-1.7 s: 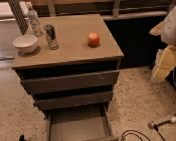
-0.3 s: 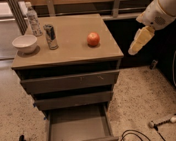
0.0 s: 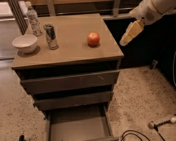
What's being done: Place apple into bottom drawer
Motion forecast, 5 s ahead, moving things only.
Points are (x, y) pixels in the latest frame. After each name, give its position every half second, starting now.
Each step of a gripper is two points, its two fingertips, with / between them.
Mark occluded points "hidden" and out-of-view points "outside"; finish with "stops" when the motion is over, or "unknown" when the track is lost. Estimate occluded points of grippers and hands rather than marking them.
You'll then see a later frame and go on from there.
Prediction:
robot gripper: (122, 44)/(129, 13) (121, 44)/(129, 13) (115, 43)/(122, 15) (105, 43)/(113, 16) (97, 45)/(105, 20) (94, 46)/(102, 23) (91, 46)/(100, 25) (89, 46)/(97, 27) (88, 45)/(94, 31) (90, 44)/(92, 33) (91, 45)/(93, 33)

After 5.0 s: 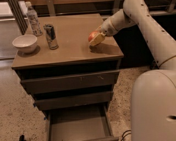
red apple: (95, 38) (96, 41) (97, 44) (99, 55) (100, 67) (101, 77) (99, 85) (97, 92) (95, 102) (93, 109) (93, 112)
robot gripper: (91, 45)/(93, 33) (93, 49)/(94, 36) (94, 53)/(95, 39) (96, 64)/(96, 50) (98, 76)/(97, 61) (99, 86)/(97, 71) (96, 94)/(95, 79) (94, 101)/(93, 86) (93, 110)/(91, 96) (92, 117)/(90, 104) (91, 120)/(89, 106)

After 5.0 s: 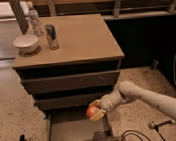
red apple: (93, 112) (92, 116) (92, 117) (91, 118) (87, 120) (87, 120) (87, 121) (88, 123) (88, 124) (88, 126) (88, 126)
robot gripper: (91, 120)/(89, 106) (90, 123)/(88, 110) (90, 125)/(88, 112) (89, 126)/(87, 113) (86, 127)/(84, 115) (85, 126)/(84, 115) (85, 128)/(84, 116) (86, 129)/(85, 118) (86, 131)/(85, 120) (87, 132)/(86, 121) (87, 132)/(86, 121)

